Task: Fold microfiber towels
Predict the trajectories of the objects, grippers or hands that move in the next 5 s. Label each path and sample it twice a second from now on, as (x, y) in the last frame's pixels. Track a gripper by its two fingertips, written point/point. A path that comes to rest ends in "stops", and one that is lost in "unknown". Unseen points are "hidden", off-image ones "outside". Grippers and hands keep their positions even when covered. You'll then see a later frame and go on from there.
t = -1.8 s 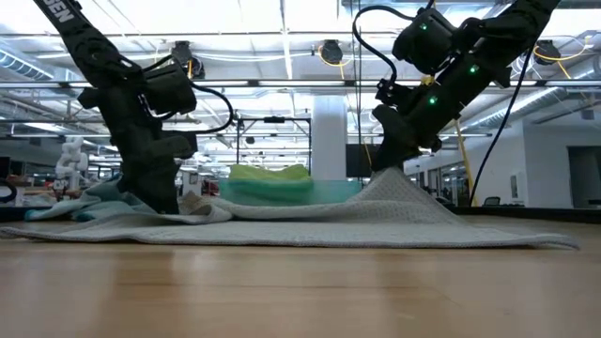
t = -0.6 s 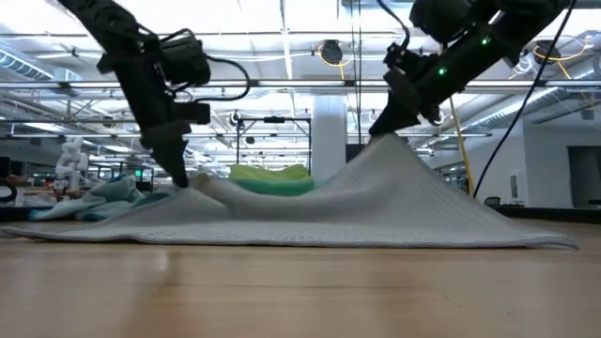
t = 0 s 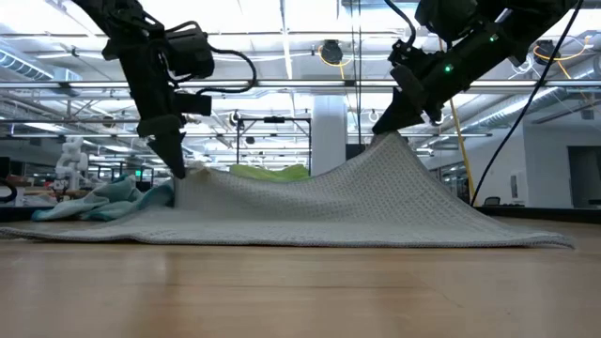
gray waffle-weave towel: (305, 211) (305, 211) (305, 211) (305, 211) (303, 205) (299, 204) (294, 208) (289, 211) (289, 217) (293, 225) (299, 226)
robot's left gripper: (182, 177)/(181, 178) (192, 179)/(191, 182) (198, 175)/(196, 178) (201, 170)/(201, 171) (197, 146)/(197, 146) (182, 148)/(181, 148) (155, 147)/(155, 147) (133, 153)/(132, 153) (121, 168)/(121, 168) (115, 189)/(114, 190) (113, 190)/(113, 190)
robot's right gripper: (374, 130)/(374, 130) (372, 129)/(372, 129) (372, 129)/(372, 129) (372, 129)/(372, 129) (372, 113)/(372, 113) (378, 110)/(378, 111) (403, 127)/(403, 127) (432, 139)/(432, 139) (455, 155)/(455, 156) (485, 208)/(485, 209) (507, 188)/(507, 189)

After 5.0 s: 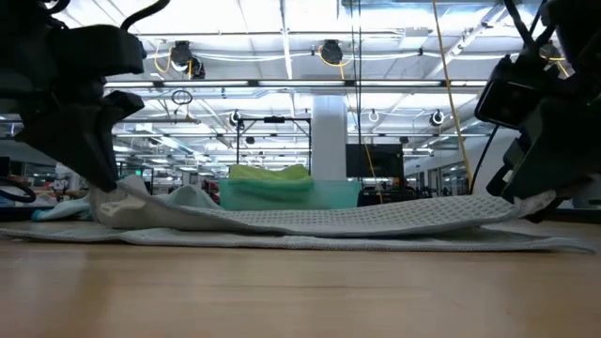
robot's left gripper: (113, 190)/(113, 190) (109, 178)/(108, 178) (112, 178)/(98, 180) (140, 159)/(126, 159) (139, 154)/(125, 156) (117, 211)/(86, 231) (94, 203)/(93, 204) (73, 177)/(70, 177) (93, 165)/(59, 169) (159, 193)/(153, 197) (125, 228)/(119, 233)
robot's right gripper: (507, 188)/(507, 189) (514, 187)/(511, 190) (563, 169)/(533, 201) (575, 187)/(556, 202) (532, 235)/(531, 235) (554, 127)/(554, 127) (480, 104)/(480, 104) (466, 108)/(466, 108) (412, 122)/(412, 122) (352, 166)/(352, 166) (354, 215)/(354, 215)

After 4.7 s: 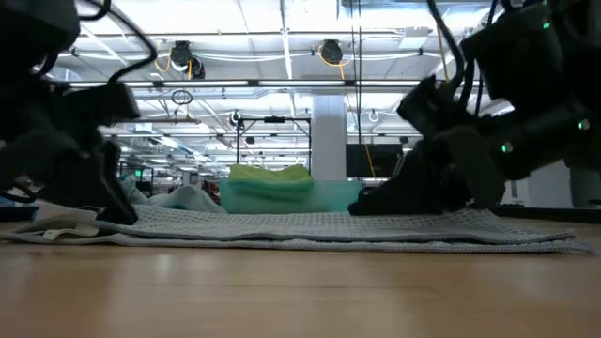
gray waffle-weave towel: (296, 230) (297, 231) (299, 233) (300, 234) (300, 234) (300, 234) (299, 233) (293, 230) (284, 227) stops
robot's left gripper: (136, 222)/(130, 227) (160, 184)/(155, 185) (147, 222)/(148, 226) (158, 200)/(159, 201) (140, 206)/(134, 208) (137, 217)/(129, 217) (135, 221)/(134, 221) (173, 170)/(173, 170) (180, 146)/(179, 146) (178, 142)/(176, 142) (113, 189)/(115, 181)
robot's right gripper: (350, 209)/(350, 209) (341, 163)/(341, 163) (362, 224)/(362, 224) (364, 189)/(364, 189) (350, 172)/(350, 172) (342, 154)/(342, 154) (298, 114)/(298, 114) (216, 121)/(224, 130) (177, 154)/(187, 166) (177, 148)/(177, 149) (189, 151)/(189, 151)

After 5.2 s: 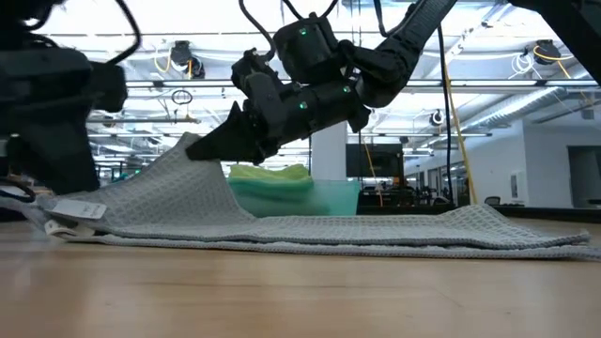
gray waffle-weave towel: (280, 225) (279, 225) (277, 222) (286, 198) (279, 153) (235, 136) (248, 133) (263, 163) (261, 173) (256, 178) (252, 184)
robot's left gripper: (85, 208)/(95, 192) (57, 218)/(71, 197) (52, 213)/(55, 208) (108, 170)/(108, 170) outside outside (180, 14)/(179, 14) (223, 73)/(223, 73) (201, 93)/(201, 93) (186, 112)/(186, 112) (180, 138)/(180, 138)
robot's right gripper: (190, 153)/(190, 153) (189, 151)/(190, 152) (191, 154)/(191, 154) (221, 102)/(221, 102) outside outside outside (307, 63)/(307, 63) (292, 83)/(292, 83) (282, 90)/(282, 90) (298, 117)/(298, 117)

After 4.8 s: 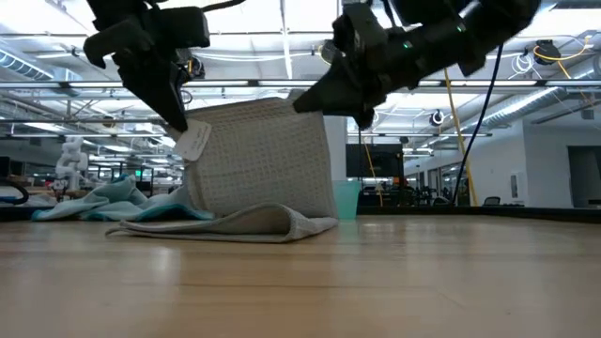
gray waffle-weave towel: (254, 181) (249, 189) (244, 196) (234, 202) (227, 210) (223, 220) stops
robot's left gripper: (179, 134)/(179, 134) (175, 141)/(175, 141) (172, 150)/(171, 149) (159, 175)/(158, 175) (150, 172)/(132, 168) (178, 148)/(161, 141) (167, 212)/(162, 211) (170, 196)/(165, 195) (230, 181)/(230, 182) (232, 228)/(233, 230) (231, 181)/(231, 182)
robot's right gripper: (294, 109)/(294, 109) (287, 126)/(287, 127) (281, 147)/(281, 147) (285, 166)/(285, 172) (287, 164)/(287, 180) (267, 114)/(266, 124) (256, 149)/(256, 150) (229, 229)/(229, 229) (247, 142)/(247, 142) (263, 225)/(263, 225) (262, 173)/(262, 173)

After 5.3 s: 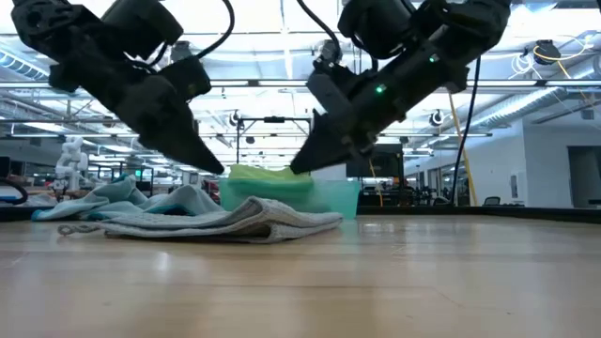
gray waffle-weave towel: (222, 223) (187, 233) (174, 237) (174, 237) (174, 237) (172, 233) (175, 228) (194, 219) (214, 209) (214, 197) (203, 191)
robot's left gripper: (222, 176)/(221, 175) (155, 246)/(151, 243) (170, 172)/(164, 165) (159, 210)/(159, 203) (145, 232)/(143, 225) (140, 233)/(139, 233) (162, 227)/(162, 227) (166, 226)/(166, 226) (198, 176)/(198, 177) (172, 163)/(172, 163) (134, 158)/(132, 158)
robot's right gripper: (292, 168)/(295, 169) (308, 185)/(322, 193) (306, 185)/(328, 202) (284, 201)/(306, 220) (286, 206)/(305, 222) (290, 209)/(299, 215) (281, 198)/(293, 211) (285, 225)/(290, 232) (295, 168)/(295, 168) (282, 143)/(282, 144) (270, 129)/(270, 130)

